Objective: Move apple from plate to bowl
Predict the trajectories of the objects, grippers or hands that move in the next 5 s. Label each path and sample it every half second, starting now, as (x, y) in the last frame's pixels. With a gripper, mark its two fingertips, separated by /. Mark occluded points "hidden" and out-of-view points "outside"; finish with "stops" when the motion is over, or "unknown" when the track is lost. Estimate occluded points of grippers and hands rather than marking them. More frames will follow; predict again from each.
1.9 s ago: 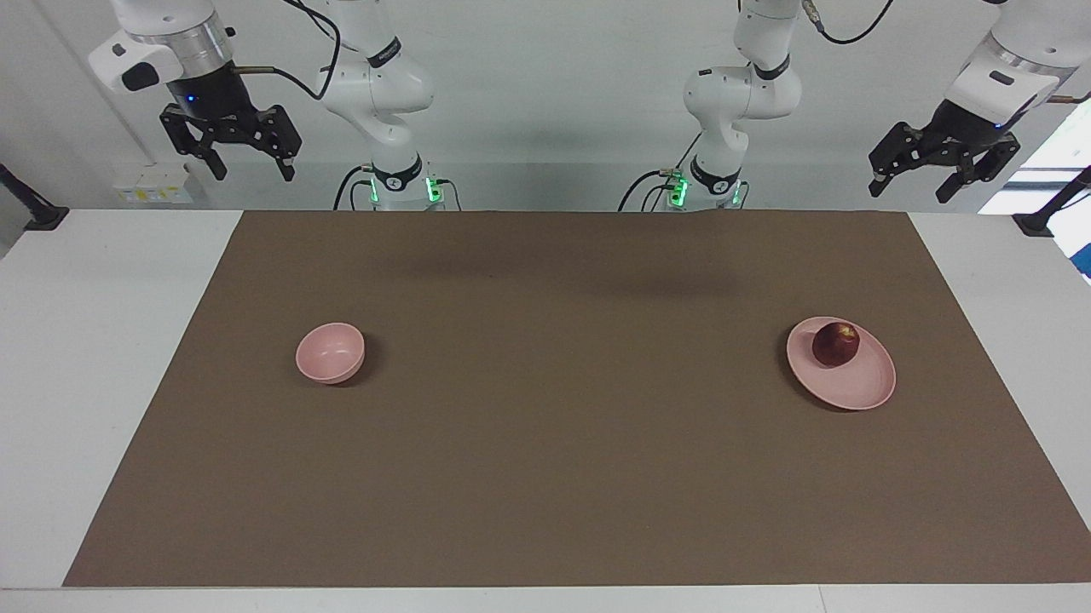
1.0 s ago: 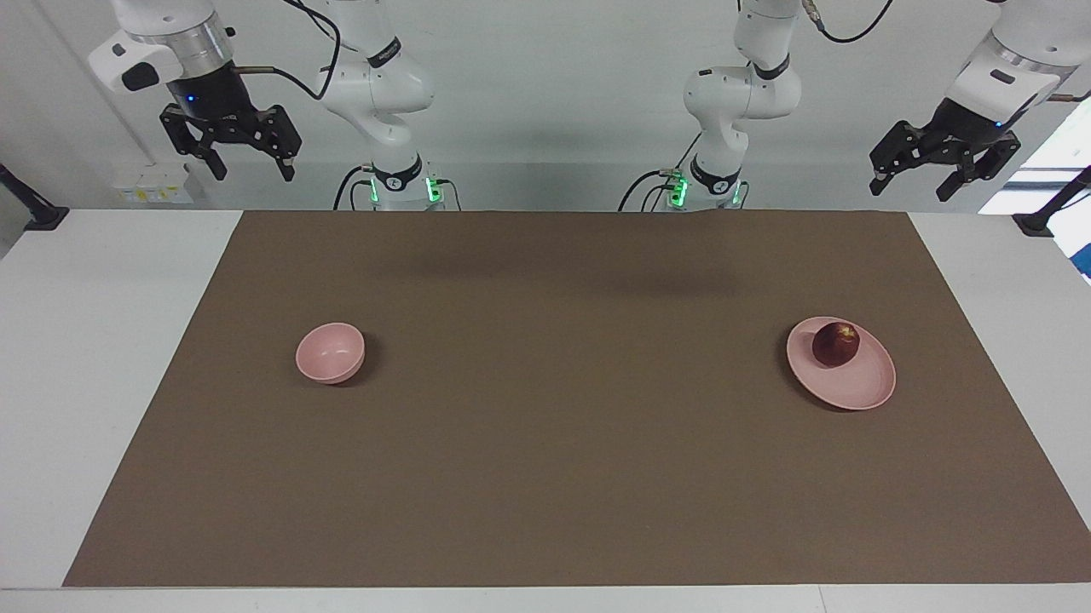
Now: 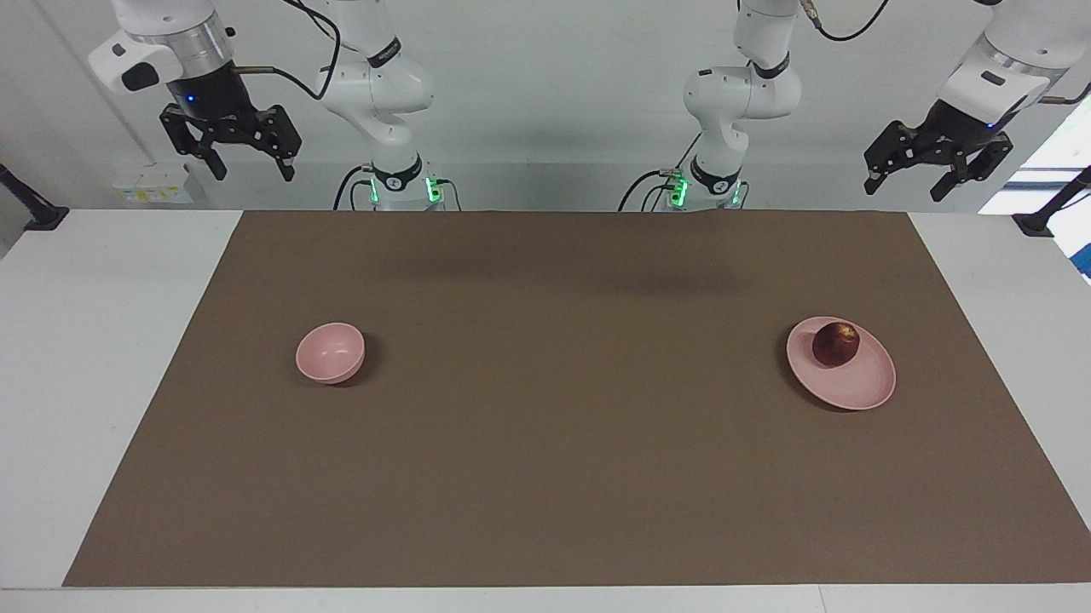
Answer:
dark red apple: (835, 344) (835, 344) (835, 344) (837, 343) (839, 342) (837, 341) (836, 335) (816, 321) (735, 306) (629, 281) (577, 275)
robot's left gripper: (872, 189)/(934, 195) (854, 231)/(912, 237) (844, 292)/(897, 295) (841, 344)/(890, 346) (822, 345)/(868, 347) (823, 340)/(869, 342) (826, 336)/(857, 337) (817, 314)/(847, 318) (733, 301)/(758, 308) (627, 275)/(649, 285) (566, 268)/(584, 280)
robot's right gripper: (224, 175)/(287, 176) (224, 175)/(287, 176) (224, 175)/(287, 176) (224, 175)/(287, 176) (224, 175)/(287, 176) (224, 175)/(287, 176) (224, 175)/(287, 176) (224, 175)/(287, 176) (242, 178)/(303, 177) (315, 192)/(356, 197) (372, 218)/(385, 240)

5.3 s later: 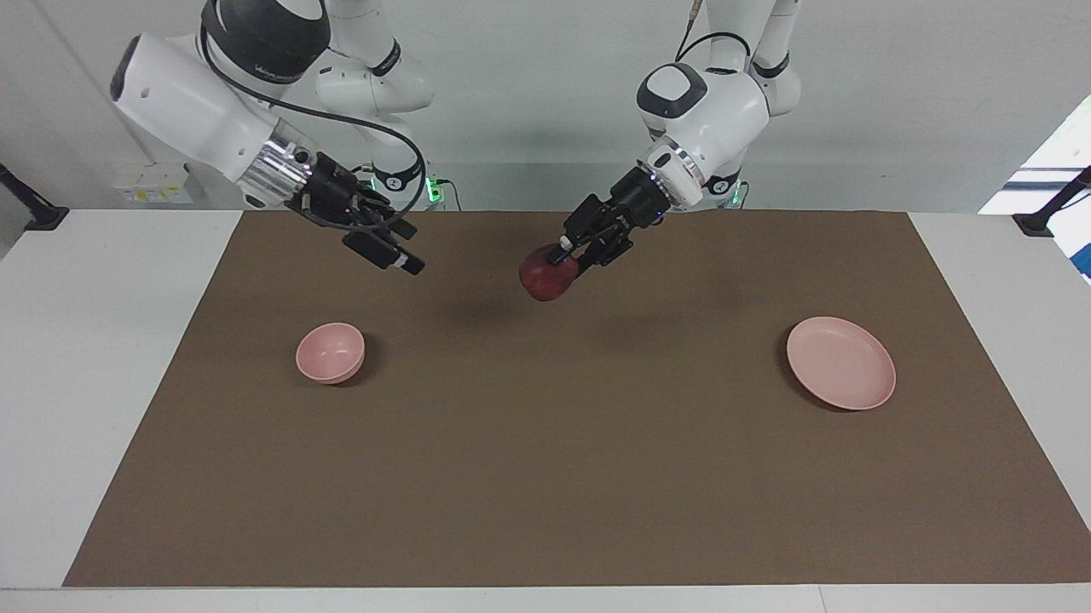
dark red apple: (547, 272) (545, 268) (544, 267) (544, 267) (544, 267) (544, 267) (544, 267) (544, 269) (530, 276) (443, 297) (364, 319)
robot's left gripper: (553, 261)/(568, 275) (547, 254)/(563, 269) (548, 254)/(563, 269) (548, 254)/(563, 270) (548, 254)/(563, 269) (547, 254)/(563, 269) (548, 255)/(563, 270) (547, 242)/(570, 267) (550, 244)/(573, 269) (575, 269)/(596, 287) (603, 283)/(631, 298)
robot's right gripper: (415, 236)/(422, 268) (474, 244)/(486, 276) (499, 248)/(519, 275) (510, 258)/(530, 284) (524, 260)/(546, 285) (528, 261)/(551, 286) (532, 264)/(552, 286) (532, 265)/(552, 286) (519, 272)/(540, 291) (450, 294)/(473, 310) (340, 323)/(376, 330)

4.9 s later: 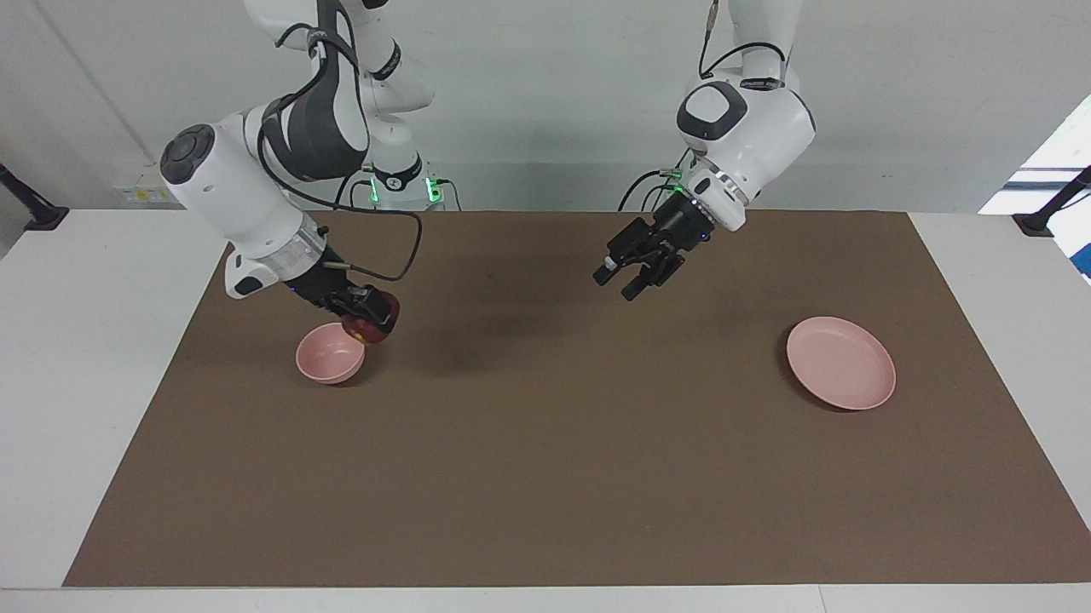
dark red apple: (370, 315) (332, 339) (319, 347) (324, 351) stops
robot's left gripper: (598, 282)/(623, 297) (669, 285)/(712, 292) (776, 295)/(828, 295) (846, 221)/(908, 221) (857, 192)/(919, 194) stops
robot's right gripper: (354, 319)/(389, 327) (313, 344)/(352, 345) (301, 350)/(340, 351) (307, 352)/(345, 353) (312, 353)/(350, 353) (313, 356)/(351, 357) (311, 357)/(352, 358) (302, 348)/(348, 351) (275, 292)/(328, 296) (234, 207)/(293, 212) (212, 182)/(274, 185)

